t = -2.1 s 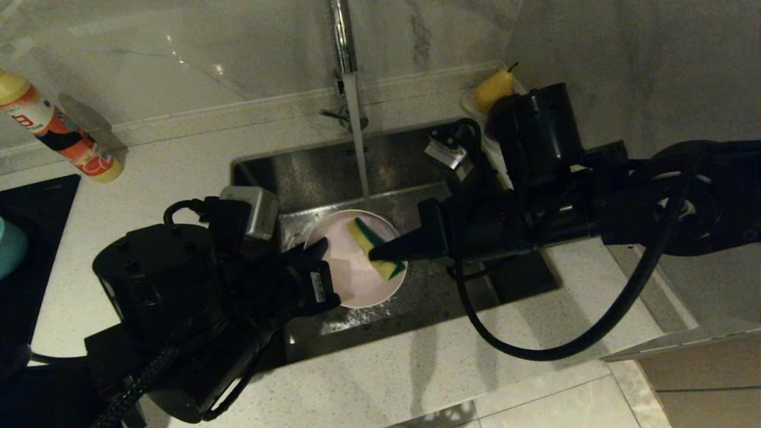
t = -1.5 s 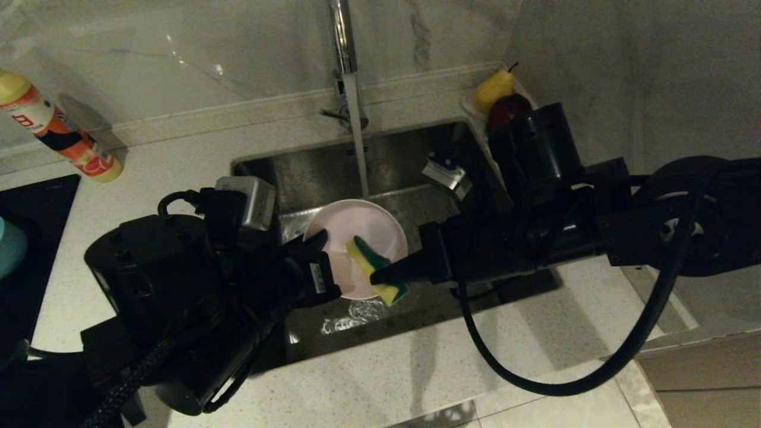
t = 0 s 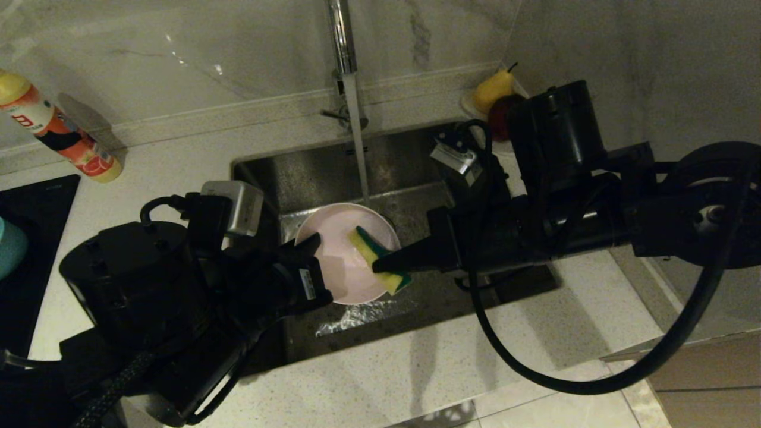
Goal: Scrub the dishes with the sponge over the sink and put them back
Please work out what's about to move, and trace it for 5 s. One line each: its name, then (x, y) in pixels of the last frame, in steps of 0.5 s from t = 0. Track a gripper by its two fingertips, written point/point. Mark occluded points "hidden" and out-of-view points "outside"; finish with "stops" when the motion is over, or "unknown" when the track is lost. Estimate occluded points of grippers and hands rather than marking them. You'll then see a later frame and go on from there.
pink bowl: (347, 253) (350, 237) (347, 243) (343, 246) (342, 239) (342, 230) (348, 220) (357, 212) (359, 212) (356, 216) (347, 215)
yellow and green sponge: (380, 259) (360, 272) (370, 253) (389, 228) (419, 224) (453, 225) (471, 227) (477, 229) stops
robot's left gripper: (313, 238)/(314, 238) (314, 219)/(315, 219) (311, 228)/(312, 229) (308, 231)/(309, 232) (298, 233)/(299, 233) (308, 235)/(309, 234) (314, 232)/(315, 231) (328, 226)/(329, 225) (329, 225)/(329, 224) (326, 231)/(327, 231) (319, 231)/(319, 230)
robot's right gripper: (378, 270)/(378, 270) (362, 294)/(363, 294) (364, 266)/(365, 266) (390, 233)/(391, 233) (414, 200)/(414, 201) (453, 225)/(454, 225) (470, 242)/(470, 242) (475, 247)/(475, 247) stops

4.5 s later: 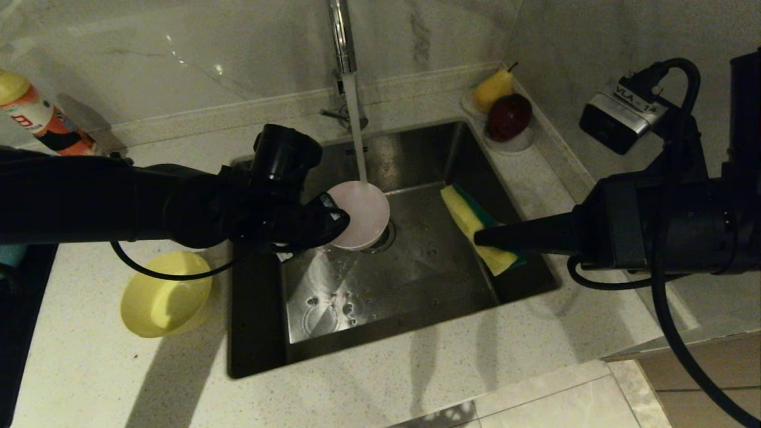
pink bowl: (356, 216) (347, 215) (325, 185) (302, 153) (279, 120) (263, 91) (238, 72) (221, 91) (211, 133) (135, 151) (75, 171)
yellow and green sponge: (483, 229) (480, 232) (483, 232) (487, 233) (490, 233) (488, 235) (485, 235) (487, 235) (493, 236) stops
robot's left gripper: (326, 232)/(327, 231) (318, 231)/(319, 230) (302, 219)/(302, 218) (268, 168)/(269, 168) (247, 123)/(248, 123) (232, 87)/(233, 87) (204, 61)/(205, 61) (216, 107)/(217, 107) (201, 164)/(202, 164) (96, 179)/(97, 178) (29, 218)/(30, 217)
robot's right gripper: (480, 243)/(480, 243) (478, 246)/(478, 246) (480, 247)/(480, 247) (481, 246)/(482, 246) (486, 246)/(487, 246) (485, 249)/(485, 249) (481, 249)/(482, 249) (482, 246)/(482, 246) (491, 248)/(491, 248) (493, 255)/(494, 255) (493, 255)/(493, 255)

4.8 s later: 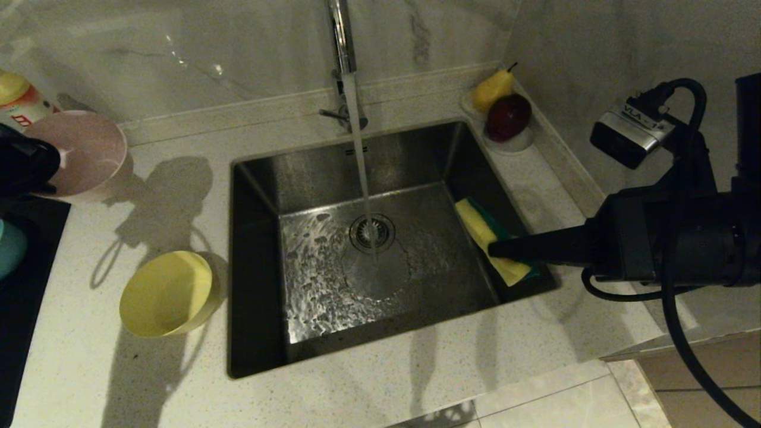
pink bowl: (75, 157) (74, 191) (74, 225) (74, 247) stops
yellow bowl: (169, 294) (169, 294) (169, 294) (169, 294) (169, 294) (169, 294) (169, 294) (169, 294) (169, 294) (169, 294) (167, 271)
robot's left gripper: (46, 194)/(47, 193) (31, 258)/(32, 256) (41, 279)/(41, 278) (26, 284)/(48, 252) outside (63, 248)/(64, 247) (106, 288)/(134, 267) (106, 310)/(158, 272) (115, 316)/(172, 273) (118, 321)/(177, 276) (141, 298)/(156, 286)

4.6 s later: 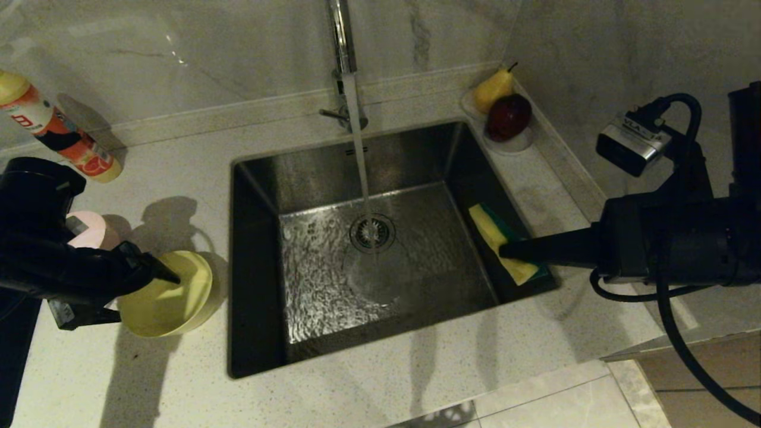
yellow bowl: (169, 294) (166, 266) (164, 238) (222, 202) (312, 202) (350, 215) (359, 213) (353, 207) (334, 180) (293, 133) (249, 84)
yellow and green sponge: (509, 243) (509, 241) (510, 240) (516, 248) (526, 256) (535, 257) (536, 257) (536, 256) (535, 257) (530, 259) (524, 260)
robot's left gripper: (123, 317)/(173, 280) (148, 291)/(149, 290) (137, 267)/(138, 267) (197, 213)/(198, 213) (290, 228)/(291, 227) (326, 236)/(326, 235) (333, 232)/(333, 231) (329, 230)/(329, 230) (303, 199)/(304, 198) (274, 159)/(274, 158) (220, 96)/(221, 96)
robot's right gripper: (505, 255)/(505, 256) (506, 254)/(506, 255) (508, 253)/(508, 253) (513, 258)/(514, 258) (524, 273)/(524, 273) (533, 270)/(534, 270) (535, 269)/(535, 270) (534, 270)/(535, 270) (533, 270)/(534, 271) (532, 271)/(532, 271) (520, 272)/(520, 272)

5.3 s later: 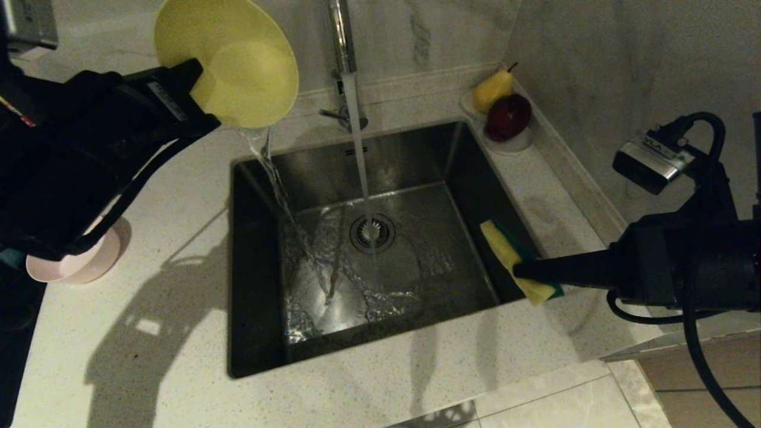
yellow bowl: (226, 58) (227, 82) (258, 136) (330, 210) (374, 206) (385, 212) (377, 217) (374, 226) (376, 245) (375, 255) (372, 247)
yellow and green sponge: (521, 262) (533, 261) (539, 262) (521, 267) (453, 260) (412, 256) (404, 245) (396, 236) (389, 231) (381, 236) (393, 235)
robot's left gripper: (193, 67)/(194, 67) (160, 48)/(161, 48) (235, 159)/(236, 159) (298, 215)/(299, 215) (338, 206)/(339, 206) (348, 213)/(349, 213) (340, 217)/(341, 217) (336, 226)/(337, 226) (341, 246)/(341, 246) (339, 250)/(340, 250) (335, 239)/(336, 239)
robot's right gripper: (519, 275)/(519, 275) (526, 277)/(526, 278) (544, 275)/(544, 275) (518, 285)/(518, 285) (445, 278)/(446, 278) (408, 272)/(409, 272) (398, 264)/(399, 264) (399, 243)/(400, 243) (395, 222)/(396, 222) (372, 242)/(373, 242) (401, 249)/(402, 249)

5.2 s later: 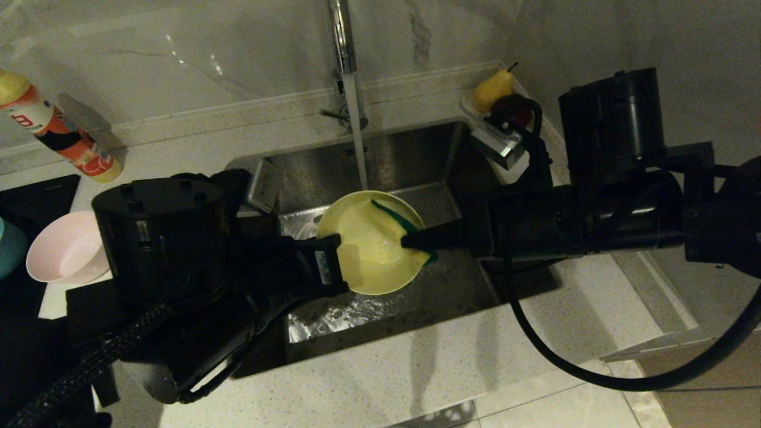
yellow bowl: (371, 243) (371, 221) (370, 222) (369, 229) (362, 220) (358, 207) (357, 195) (352, 193) (341, 195) (335, 209) (352, 196)
yellow and green sponge: (400, 233) (379, 255) (381, 241) (390, 217) (397, 215) (392, 235) (375, 249) (398, 222) (445, 187) (511, 176) (533, 210)
robot's left gripper: (334, 238)/(335, 238) (334, 220)/(335, 220) (335, 223)/(335, 223) (332, 228)/(332, 228) (325, 221)/(326, 221) (321, 207)/(322, 207) (322, 197)/(323, 197) (318, 190)/(319, 190) (307, 202)/(307, 202) (303, 223)/(304, 223) (327, 213)/(328, 212)
robot's right gripper: (406, 246)/(407, 246) (380, 273)/(381, 273) (367, 266)/(368, 266) (386, 222)/(387, 222) (402, 224)/(403, 224) (400, 253)/(401, 253) (379, 268)/(380, 268) (379, 250)/(380, 250) (444, 196)/(444, 196) (507, 192)/(507, 192) (531, 231)/(531, 231)

